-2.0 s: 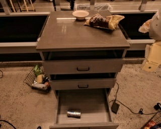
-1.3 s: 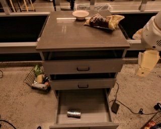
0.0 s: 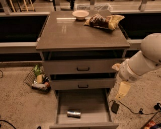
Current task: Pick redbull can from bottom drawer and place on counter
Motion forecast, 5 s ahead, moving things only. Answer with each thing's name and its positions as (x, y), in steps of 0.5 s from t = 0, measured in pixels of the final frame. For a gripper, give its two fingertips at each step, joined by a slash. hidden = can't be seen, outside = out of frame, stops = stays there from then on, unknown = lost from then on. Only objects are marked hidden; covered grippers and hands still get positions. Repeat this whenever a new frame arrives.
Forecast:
robot gripper: (112, 67)/(117, 99) (104, 78)/(110, 109) (98, 87)/(101, 116) (94, 92)/(97, 119) (92, 93)/(95, 119) (92, 92)/(93, 117) (90, 91)/(91, 114) (89, 93)/(88, 114) (87, 94)/(86, 114) (82, 96)/(82, 115) (79, 98)/(79, 115)

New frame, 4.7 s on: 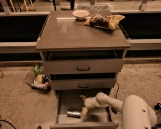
silver and blue Red Bull can: (74, 114) (74, 112) (73, 111) (74, 109) (76, 107) (79, 105) (81, 104) (82, 104) (81, 103) (83, 101) (86, 97)
robot gripper: (80, 96)/(80, 115) (78, 99)/(78, 115) (75, 103)/(75, 115) (74, 104)/(74, 114) (77, 103)/(76, 111) (79, 102)/(79, 109) (81, 101)/(81, 107) (82, 101)/(82, 107) (82, 100)/(82, 106) (83, 97)/(84, 104) (87, 92)/(87, 100)

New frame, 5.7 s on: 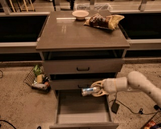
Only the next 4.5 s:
silver and blue Red Bull can: (91, 91) (98, 82) (105, 74) (100, 62) (88, 42) (85, 36) (85, 31) (86, 30) (88, 31) (89, 32)
robot gripper: (91, 86)/(92, 94) (98, 78)/(99, 86) (105, 69)/(107, 78) (100, 57)/(101, 67) (89, 36)/(91, 46) (86, 30)/(87, 40) (87, 26)/(86, 35) (89, 26)/(87, 34) (90, 25)/(88, 33) (91, 24)/(89, 34)

